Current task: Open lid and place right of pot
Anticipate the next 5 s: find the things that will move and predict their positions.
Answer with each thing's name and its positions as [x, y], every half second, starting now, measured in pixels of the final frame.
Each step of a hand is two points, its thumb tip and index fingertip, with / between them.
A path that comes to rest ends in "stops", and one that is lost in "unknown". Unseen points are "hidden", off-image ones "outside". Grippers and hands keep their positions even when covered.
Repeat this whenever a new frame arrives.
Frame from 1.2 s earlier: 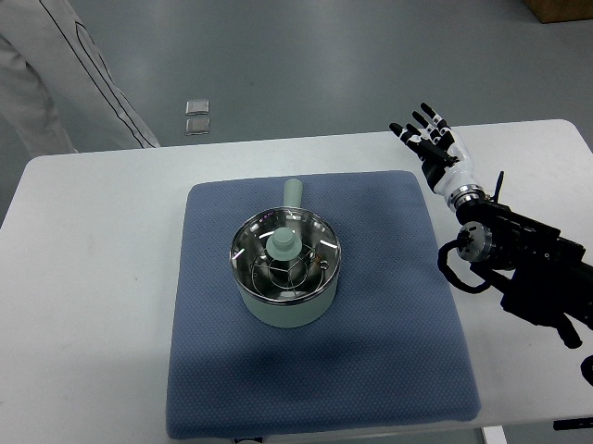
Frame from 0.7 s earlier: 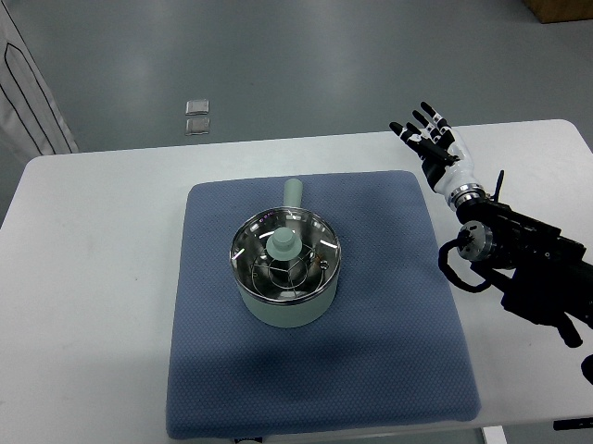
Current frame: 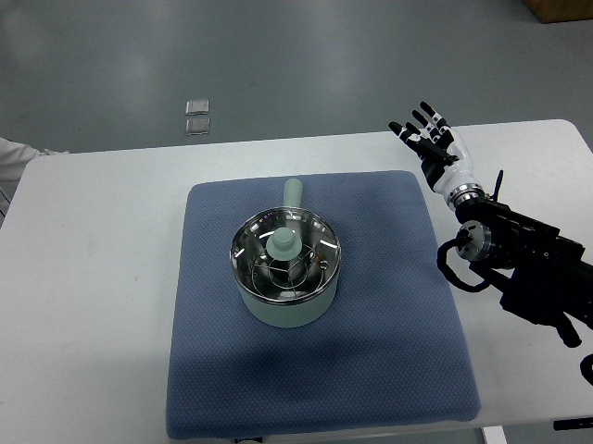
white and black robot hand: [391, 125]/[423, 104] [375, 117]/[400, 79] [331, 132]/[319, 64] [304, 186]/[242, 130] [319, 230]/[232, 225] [318, 235]/[240, 232] [316, 240]/[248, 240] [315, 241]/[252, 244] [315, 239]/[254, 244] [313, 238]/[259, 244] [308, 239]/[268, 245]

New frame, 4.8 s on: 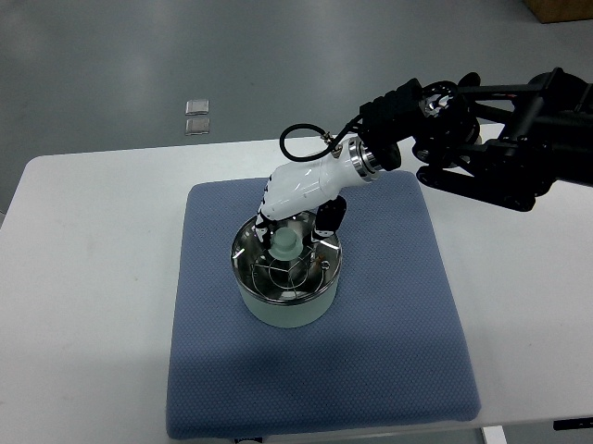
glass lid with green knob: [287, 254] [287, 256] [287, 239] [287, 222] [323, 196] [380, 189] [381, 232] [380, 251] stops
white and black robot hand: [312, 238]/[265, 244] [301, 241]/[271, 247] [301, 224]/[271, 228] [300, 207]/[270, 209] [337, 182]/[308, 182] [393, 178]/[367, 174] [392, 222]/[366, 218] [397, 248]/[356, 230] [382, 209]/[340, 162] [396, 133]/[397, 81] [417, 118]/[439, 87]

